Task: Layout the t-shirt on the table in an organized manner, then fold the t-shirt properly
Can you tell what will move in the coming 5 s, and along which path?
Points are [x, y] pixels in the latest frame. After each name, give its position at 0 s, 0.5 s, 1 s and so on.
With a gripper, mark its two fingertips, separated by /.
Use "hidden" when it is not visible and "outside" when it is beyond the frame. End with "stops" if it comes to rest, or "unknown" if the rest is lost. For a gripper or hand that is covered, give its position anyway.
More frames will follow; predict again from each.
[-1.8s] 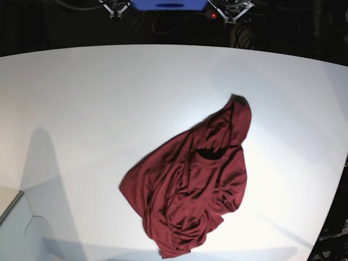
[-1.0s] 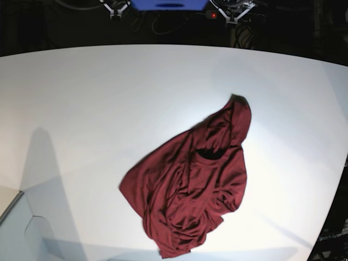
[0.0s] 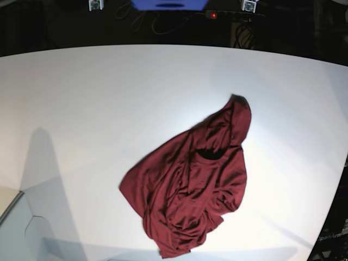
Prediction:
dark red t-shirt: [192, 180] [192, 180] [192, 180] [192, 180] [192, 180] [193, 181] [213, 173] [223, 165] stops
robot's left gripper: [240, 4]/[240, 4] [242, 41]/[242, 41] [248, 92]/[234, 89] [254, 117]/[229, 114] [243, 114]/[233, 114] [254, 121]/[253, 121] [306, 123]/[305, 123] [308, 94]/[306, 95] [317, 109]/[303, 114] [283, 132]/[270, 137] [278, 140]/[266, 145]
robot's right gripper: [105, 2]/[105, 2] [95, 46]/[94, 47] [113, 77]/[104, 78] [118, 80]/[100, 82] [117, 80]/[99, 84] [117, 83]/[99, 86] [127, 93]/[109, 97] [153, 90]/[136, 96] [153, 82]/[136, 88] [152, 76]/[135, 81] [151, 76]/[133, 82]

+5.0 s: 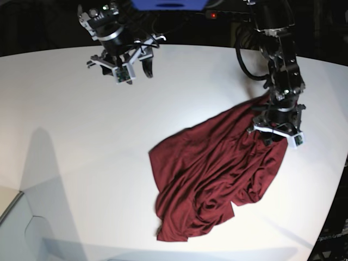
dark red t-shirt: [223, 164] [223, 164] [223, 164] [223, 165] [221, 167] [213, 168] [206, 162] stops
robot's left gripper: [278, 140]/[266, 145] [268, 143]/[255, 147] [266, 138]/[254, 143] [262, 145]/[258, 147] [250, 174]/[249, 174] [183, 170]/[181, 170] [128, 131]/[108, 119] [202, 151]/[178, 144] [209, 123]/[186, 116] [209, 114]/[188, 107] [197, 110]/[196, 110]
robot's right gripper: [151, 76]/[133, 82] [151, 77]/[134, 82] [149, 75]/[132, 81] [149, 75]/[132, 80] [145, 75]/[128, 81] [106, 87]/[89, 90] [89, 91]/[72, 93] [92, 91]/[75, 92] [105, 90]/[88, 92] [105, 93]/[88, 95] [127, 118]/[110, 123]

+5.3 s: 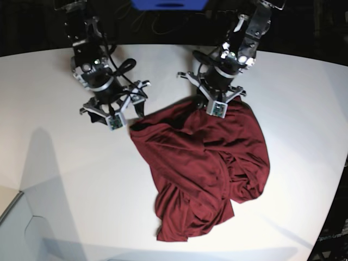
dark red t-shirt: [206, 162] [206, 162] [207, 163] [200, 182] [189, 196] [190, 203] [191, 201] [163, 190] [141, 178] [140, 172] [138, 167]
robot's left gripper: [197, 108]/[195, 108] [197, 107]/[196, 106] [195, 113]/[194, 112] [189, 163]/[188, 163] [195, 230]/[193, 229] outside [236, 254]/[234, 255] [135, 177]/[134, 176] [97, 143]/[96, 142] [110, 144]/[98, 136] [205, 175]/[192, 176]
robot's right gripper: [142, 119]/[119, 127] [145, 128]/[124, 135] [136, 139]/[134, 139] [135, 190]/[133, 191] outside outside outside [43, 259]/[41, 258] [4, 196]/[2, 195] [23, 163]/[9, 159] [28, 142]/[9, 134]

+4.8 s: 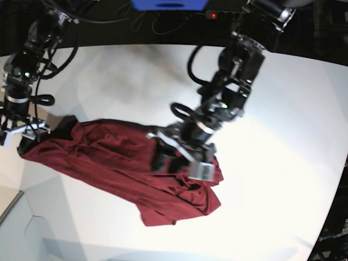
dark red t-shirt: [139, 168] [137, 166] [136, 166] [135, 165] [138, 160] [139, 157] [140, 153] [141, 150] stops
robot's left gripper: [164, 172]/[150, 168] [224, 168]/[204, 172] [220, 169]/[203, 173] [206, 168]/[205, 168] [189, 129]/[188, 128] [171, 112]/[170, 112] [159, 81]/[150, 75] [195, 134]/[182, 130] [209, 128]/[198, 126] [231, 109]/[220, 106] [215, 136]/[213, 135]
robot's right gripper: [22, 152]/[3, 144] [30, 140]/[11, 132] [30, 139]/[11, 131] [29, 139]/[10, 131] [27, 141]/[8, 133] [27, 141]/[8, 133] [27, 140]/[8, 132] [30, 138]/[12, 130] [33, 137]/[14, 128] stops

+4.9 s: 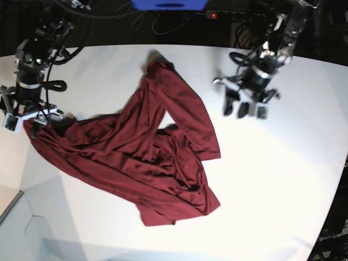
dark red t-shirt: [141, 149] [141, 149] [142, 149] [146, 147] [151, 145] [154, 144] [154, 144] [154, 144] [154, 144] [159, 143] [172, 144]
robot's left gripper: [231, 121]/[220, 119] [197, 146]/[197, 146] [206, 133]/[206, 133] [229, 107]/[229, 107] [251, 117]/[251, 117] [203, 134]/[188, 130] [180, 131]/[166, 127] [177, 132]/[164, 128] [180, 135]/[177, 134] [236, 149]/[234, 149] [300, 160]/[298, 160]

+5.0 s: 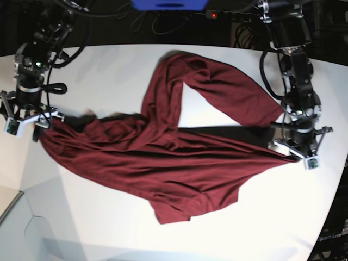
dark red t-shirt: [172, 144] [179, 143] [179, 143] [186, 141] [189, 140] [189, 140] [189, 140] [186, 139] [181, 137] [176, 134] [171, 132]
robot's left gripper: [300, 160]/[298, 160] [301, 148]/[300, 148] [306, 146]/[305, 146] [318, 139]/[317, 139] [319, 137]/[318, 138] [319, 137]/[318, 138] [319, 137]/[317, 138] [318, 136]/[317, 136] [307, 135]/[305, 135] [305, 128]/[303, 128] [307, 116]/[298, 119]
robot's right gripper: [35, 141]/[16, 133] [55, 135]/[35, 130] [81, 120]/[59, 118] [81, 126]/[59, 124] [106, 124]/[83, 126] [115, 129]/[93, 132] [101, 128]/[95, 129] [54, 129]/[54, 128] [23, 121]/[22, 120] [19, 119]/[18, 119] [20, 117]/[19, 117]

